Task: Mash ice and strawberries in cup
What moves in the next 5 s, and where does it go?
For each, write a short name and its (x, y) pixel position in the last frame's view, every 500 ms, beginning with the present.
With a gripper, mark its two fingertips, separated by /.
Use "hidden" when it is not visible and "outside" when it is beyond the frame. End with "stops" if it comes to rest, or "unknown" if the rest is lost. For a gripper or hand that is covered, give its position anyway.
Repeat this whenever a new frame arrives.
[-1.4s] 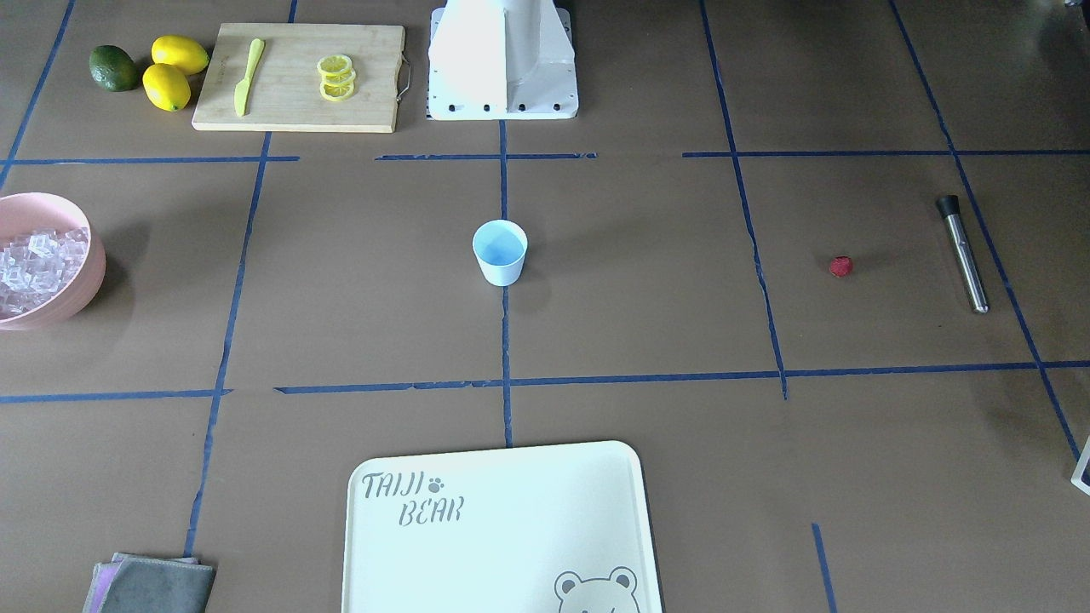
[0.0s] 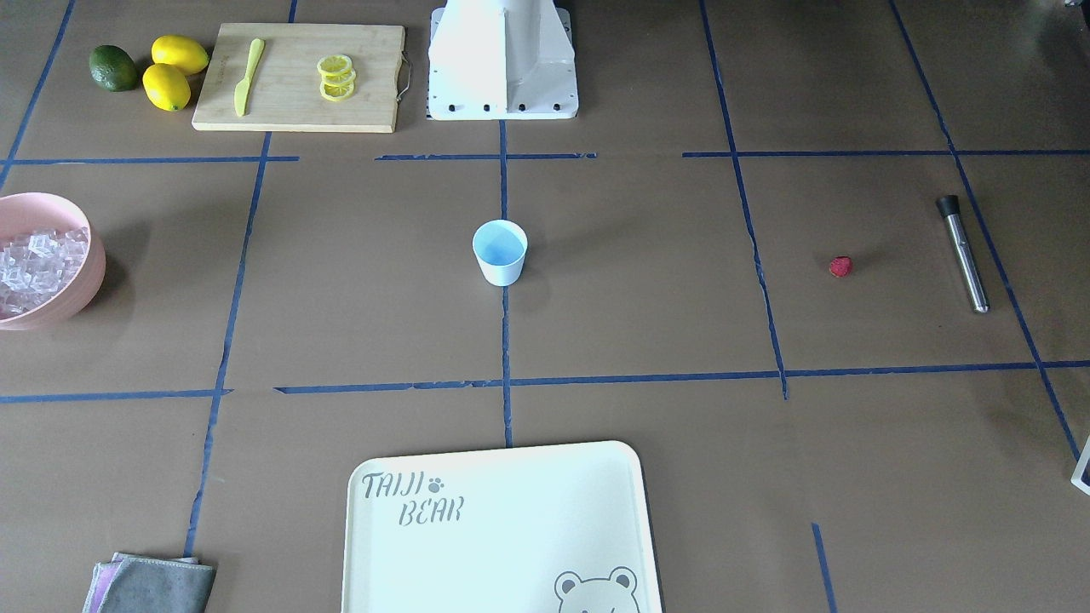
robot's right gripper: outside outside outside (7, 215)/outside (43, 225)/outside (52, 232)/outside (60, 236)/(9, 235) (65, 239)/(16, 239) (71, 240)/(24, 240) (73, 244)/(27, 244) (67, 249)/(36, 249)

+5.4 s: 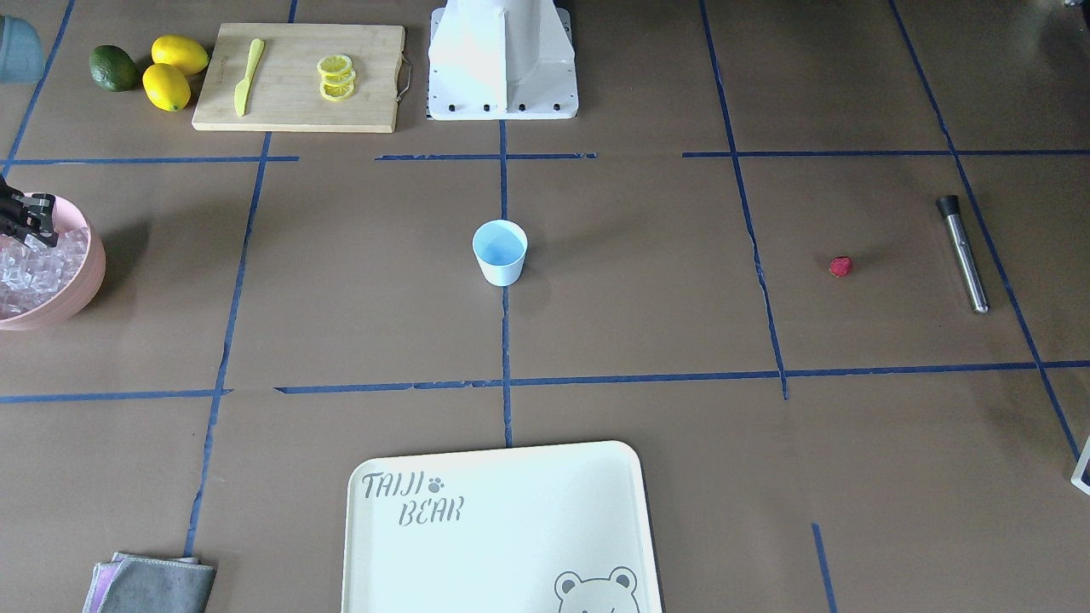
clear ice cube: (37, 242) (8, 208) (86, 214) hidden hidden hidden hidden hidden hidden hidden hidden
robot's right gripper: (52, 242)/(36, 242) (26, 202)/(9, 203) (123, 216)/(104, 218) (318, 226)/(300, 226) (472, 247)/(455, 246) (522, 258)/(506, 256) (508, 259)/(493, 257) (507, 251)/(492, 249) (509, 246)/(494, 244) (512, 243)/(484, 240) (528, 238)/(467, 230)

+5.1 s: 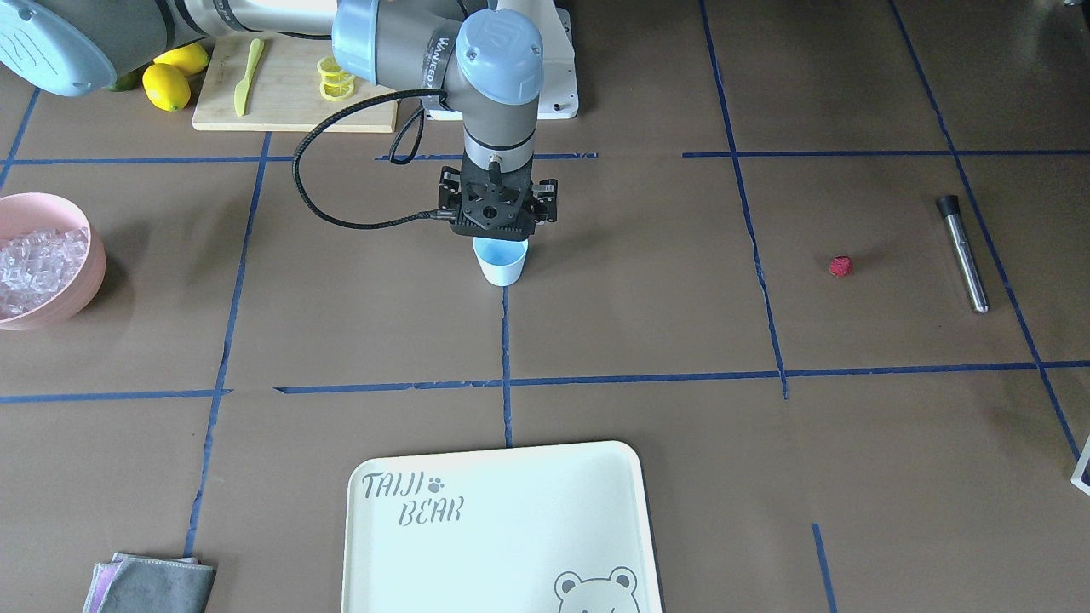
robot's right gripper: (529, 237)/(467, 229) (527, 227)/(462, 221) (421, 181)/(349, 178) (274, 143)/(196, 144) (128, 134)/(42, 137) (63, 174)/outside (31, 201)/outside (21, 214)/outside (20, 231)/outside (14, 245)/outside (19, 250)/outside

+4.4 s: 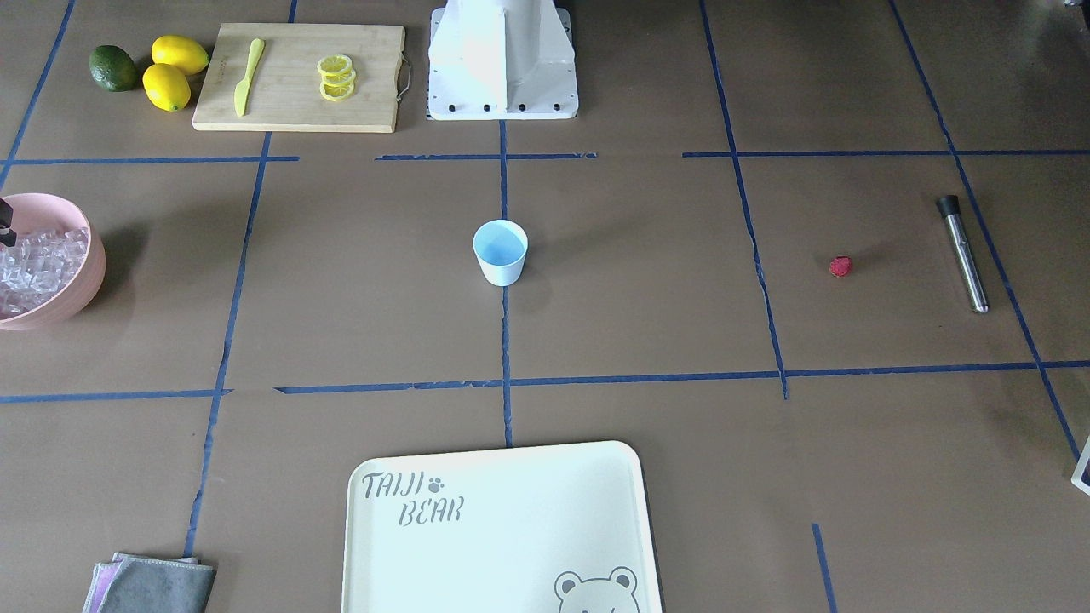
clear ice cube: (12, 262) (12, 262) (12, 262) (12, 262) (12, 262) (12, 262) hidden hidden hidden (247, 193) (349, 201)
robot's left gripper: outside outside outside outside outside outside outside outside outside/(1045, 205) (1065, 224)/(1001, 221) (1023, 236)/(960, 230)
robot's right gripper: (14, 243)/outside (18, 250)/outside (29, 253)/outside (32, 261)/outside (28, 260)/outside (23, 261)/outside (2, 248)/outside (8, 220)/outside (81, 209)/(62, 212) (281, 193)/(264, 194) (438, 205)/(422, 205)

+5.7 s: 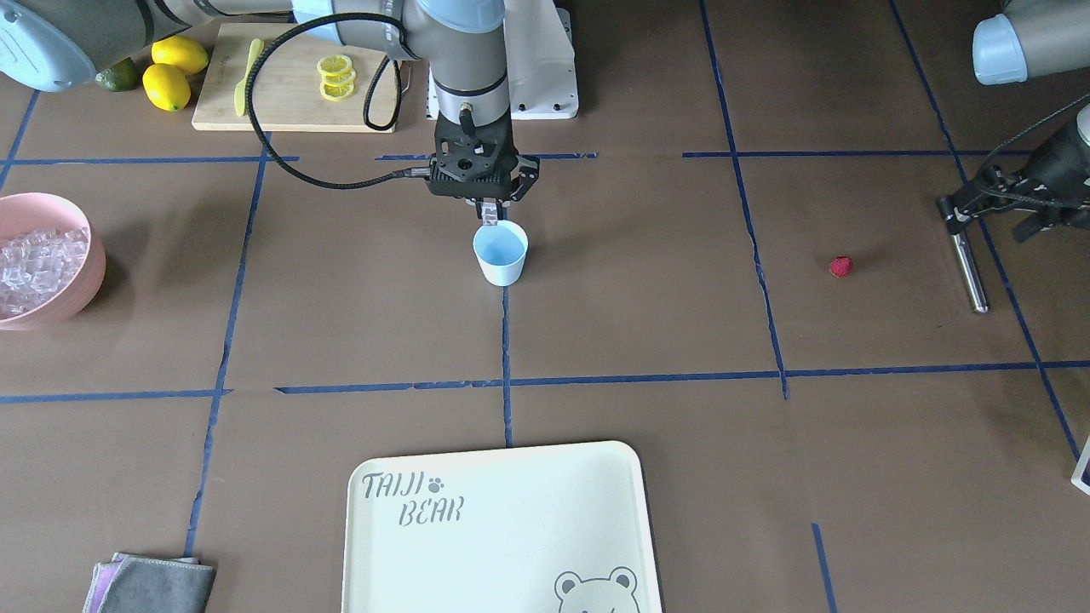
clear ice cube: (489, 211) (503, 225) (504, 235) (503, 245) (502, 256) stops
robot's right gripper: (510, 231)/(495, 230) (513, 239)/(498, 238) (513, 241)/(491, 239) (530, 238)/(475, 233) (533, 233)/(469, 228) (410, 215)/(342, 213) (215, 205)/(138, 208) (88, 221)/(11, 228) (60, 253)/outside (55, 265)/outside (46, 270)/outside

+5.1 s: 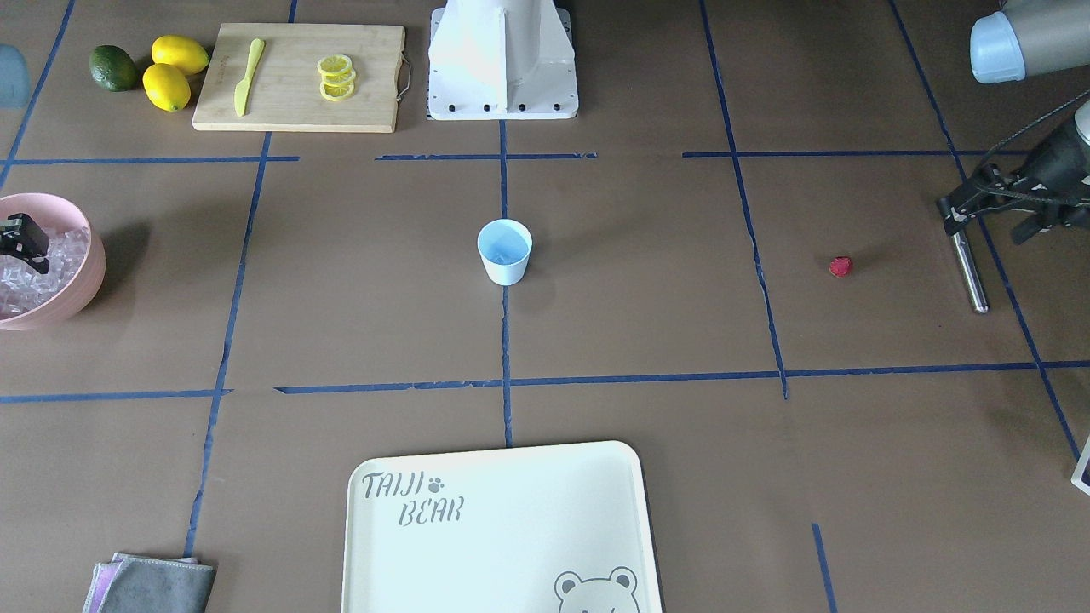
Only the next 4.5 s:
clear ice cube: (15, 278) (15, 278) (7, 280) (37, 266) (90, 247) (230, 238) (370, 228) (501, 220) (506, 221) (506, 251)
robot's right gripper: (45, 271)/outside (43, 275)/outside (9, 279)/outside outside (163, 242)/(144, 244) (423, 227)/(407, 228) (498, 228)/(482, 228) (510, 232)/(495, 232) stops

